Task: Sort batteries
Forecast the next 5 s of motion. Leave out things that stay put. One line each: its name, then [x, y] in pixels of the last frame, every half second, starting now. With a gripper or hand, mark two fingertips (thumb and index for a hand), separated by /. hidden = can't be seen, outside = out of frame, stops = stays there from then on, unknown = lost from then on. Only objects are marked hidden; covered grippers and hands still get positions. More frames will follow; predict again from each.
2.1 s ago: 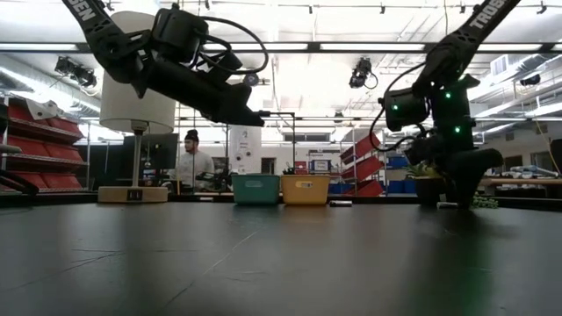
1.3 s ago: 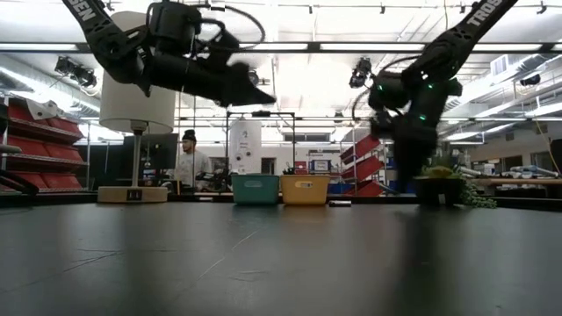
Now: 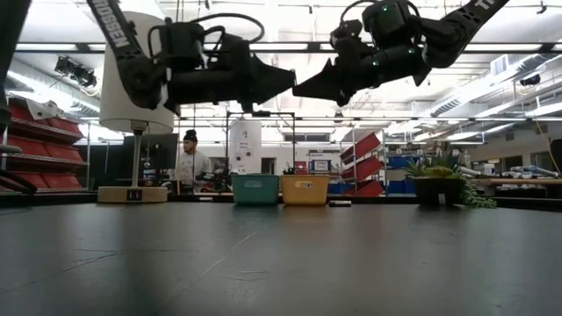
purple battery: [340, 204] [340, 204] [340, 204] [340, 204] [340, 204] [340, 204] [340, 204] [341, 191] [345, 161] [328, 160] [311, 158]
left gripper: [295, 83]/[294, 74] [297, 95]/[296, 89] [300, 108]/[298, 104] [302, 121]/[300, 119] [295, 126]/[294, 122] [288, 130]/[288, 124] [287, 131]/[287, 125] [286, 131]/[286, 124] [284, 131]/[284, 124] [286, 145]/[284, 141] [287, 160]/[284, 158]
right gripper: [293, 94]/[293, 90] [298, 114]/[298, 110] [303, 134]/[303, 130] [307, 154]/[307, 150] [328, 170]/[327, 166] [349, 186]/[346, 182] [348, 200]/[344, 196] [345, 195]/[341, 191] [346, 163]/[342, 160] [329, 162]/[325, 159] [312, 161]/[308, 158]

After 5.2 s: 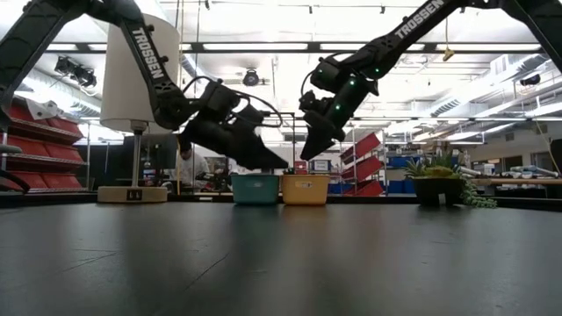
left gripper: [288, 166]/[284, 165] [263, 165]/[260, 163] [238, 164]/[236, 162] [218, 166]/[217, 163] [217, 179]/[221, 175] [215, 189]/[221, 185] [217, 191]/[209, 188] [218, 193]/[197, 191] [220, 195]/[189, 194] [219, 197]/[191, 195] [216, 201]/[191, 197]
right gripper: [305, 161]/[301, 157] [308, 159]/[304, 156] [311, 157]/[307, 154] [315, 157]/[312, 154] [323, 165]/[319, 162] [330, 171]/[326, 169] [331, 173]/[328, 170] [333, 174]/[330, 171] stops

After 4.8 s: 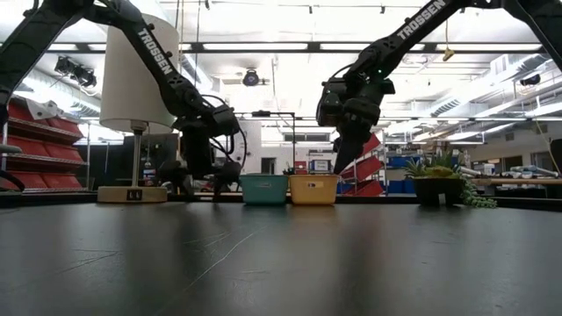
left gripper: [216, 201]/[191, 197] [216, 201]/[192, 197] [223, 186]/[204, 184] [230, 171]/[216, 170] [279, 146]/[269, 148] [310, 152]/[302, 153] [310, 150]/[296, 153] [283, 143]/[270, 145] [238, 160]/[232, 159] [187, 186]/[184, 184] [181, 189]/[178, 187]
right gripper: [336, 175]/[334, 172] [336, 175]/[334, 172] [342, 177]/[338, 174] [347, 179]/[343, 177] [352, 173]/[349, 170] [354, 147]/[351, 144] [335, 138]/[330, 134] [314, 144]/[309, 142] [280, 165]/[276, 161] [265, 185]/[262, 182] [262, 187]/[259, 183]

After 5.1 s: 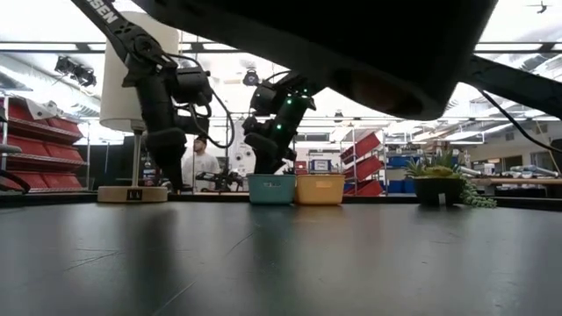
teal plastic bin: [271, 190] [271, 190] [271, 190] [271, 190] [271, 190] [271, 190] [271, 190] [271, 190] [247, 182] [218, 184] [219, 188]
left gripper: [180, 190]/[177, 187] [205, 176]/[201, 173] [231, 162]/[225, 160] [219, 177]/[213, 176] [220, 176]/[212, 175] [222, 174]/[211, 174] [241, 158]/[223, 161] [259, 163]/[244, 167] [223, 178]/[217, 177] [190, 181]/[187, 178] [195, 171]/[192, 169]
right gripper: [261, 187]/[258, 183] [273, 190]/[267, 186] [285, 193]/[277, 189] [270, 181]/[261, 179] [269, 178]/[260, 176] [269, 177]/[261, 175] [264, 172]/[259, 169] [287, 143]/[284, 140] [288, 145]/[285, 142] [288, 145]/[285, 143] [276, 160]/[273, 157]
human hand: outside outside outside outside outside [413, 162]/[351, 97] [421, 48]/[373, 18] outside outside outside outside

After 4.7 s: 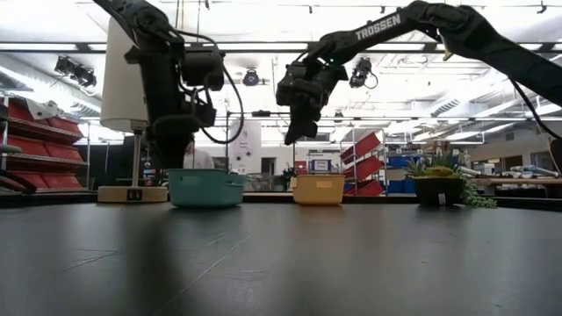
teal plastic bin: [205, 188] [227, 188] [222, 184] [221, 185] [225, 188] [227, 188] [229, 188] [233, 188] [237, 188] [241, 189] [242, 189]
left gripper: [177, 179]/[174, 176] [208, 165]/[205, 163] [219, 178]/[210, 176] [225, 190]/[214, 189] [241, 198]/[226, 196] [238, 193]/[224, 191] [236, 190]/[223, 189] [240, 194]/[230, 192] [244, 198]/[236, 196] [246, 200]/[242, 198] [239, 197]/[244, 196]
right gripper: [288, 145]/[284, 142] [269, 169]/[265, 167] [294, 143]/[290, 140] [319, 126]/[314, 123] [328, 125]/[324, 122] [327, 124]/[323, 122] [326, 124]/[321, 121] [326, 124]/[321, 121] [326, 124]/[321, 121] [327, 125]/[323, 122] [332, 130]/[328, 127]

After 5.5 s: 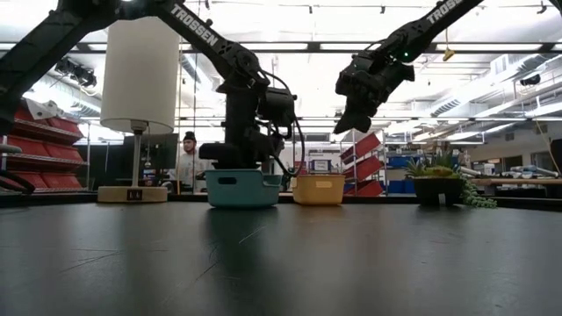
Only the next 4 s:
left gripper: [232, 194]/[247, 193] [229, 196]/[246, 195] [226, 197]/[245, 197] [228, 198]/[244, 197] [233, 198]/[247, 197] [230, 199]/[245, 197] [225, 199]/[241, 197] [239, 191]/[250, 188] [261, 177]/[268, 173]
right gripper: [337, 134]/[334, 132] [342, 143]/[338, 140] [346, 151]/[342, 148] [346, 151]/[342, 148] [346, 151]/[342, 148] [346, 151]/[342, 148] [347, 152]/[343, 149] [347, 156]/[343, 153] [347, 163]/[343, 160]

